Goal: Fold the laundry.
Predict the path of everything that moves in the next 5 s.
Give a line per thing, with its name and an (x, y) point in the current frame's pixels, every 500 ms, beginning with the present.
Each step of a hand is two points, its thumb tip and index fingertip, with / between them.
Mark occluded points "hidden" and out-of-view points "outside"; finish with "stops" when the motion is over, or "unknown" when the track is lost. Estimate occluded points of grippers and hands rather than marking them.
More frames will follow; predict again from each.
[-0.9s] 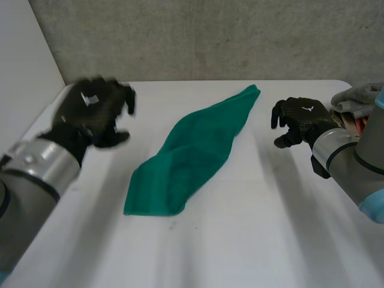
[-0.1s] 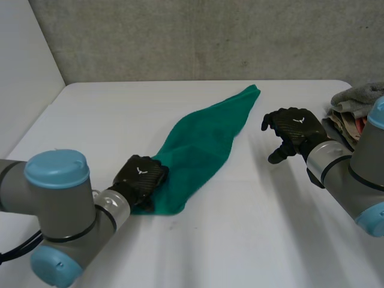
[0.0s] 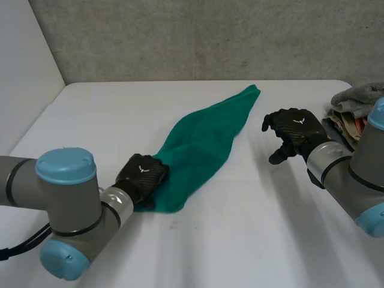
green towel: (191, 152) (190, 153) (190, 154) (191, 151) (184, 148) (170, 143) (170, 133) (200, 160) (217, 175) (216, 173) (215, 171)
left robot hand: (152, 207)/(164, 181) (147, 211)/(166, 173) (147, 214)/(163, 179) (150, 199)/(163, 178) (150, 165)/(157, 151) (148, 118)/(146, 109) (116, 107)/(113, 100) (127, 166)/(131, 131) (133, 200)/(141, 155) (130, 201)/(139, 167) (128, 201)/(137, 178)
right robot hand: (271, 160)/(264, 130) (273, 164)/(266, 132) (270, 172)/(262, 139) (272, 172)/(264, 139) (243, 173)/(239, 138) (195, 176)/(195, 136) (233, 119)/(225, 101) (238, 139)/(222, 100) (246, 156)/(227, 110) (260, 169)/(245, 134) (273, 182)/(262, 158)

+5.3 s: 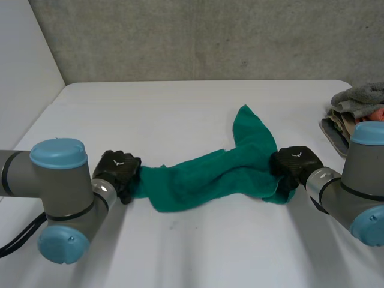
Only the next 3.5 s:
green towel: (215, 169) (222, 164) (207, 141) (194, 111) (191, 126) (195, 139) (197, 142) (197, 148)
left robot hand: (127, 201)/(136, 185) (120, 170)/(125, 161) (55, 114)/(56, 100) (72, 79)/(71, 68) (83, 146)/(87, 135) (83, 169)/(90, 156) (77, 174)/(84, 161) (70, 191)/(78, 178)
right robot hand: (281, 190)/(273, 172) (287, 169)/(284, 155) (339, 99)/(319, 81) (306, 70)/(296, 55) (286, 132)/(275, 117) (288, 168)/(286, 149) (303, 167)/(299, 149) (317, 160)/(313, 149)

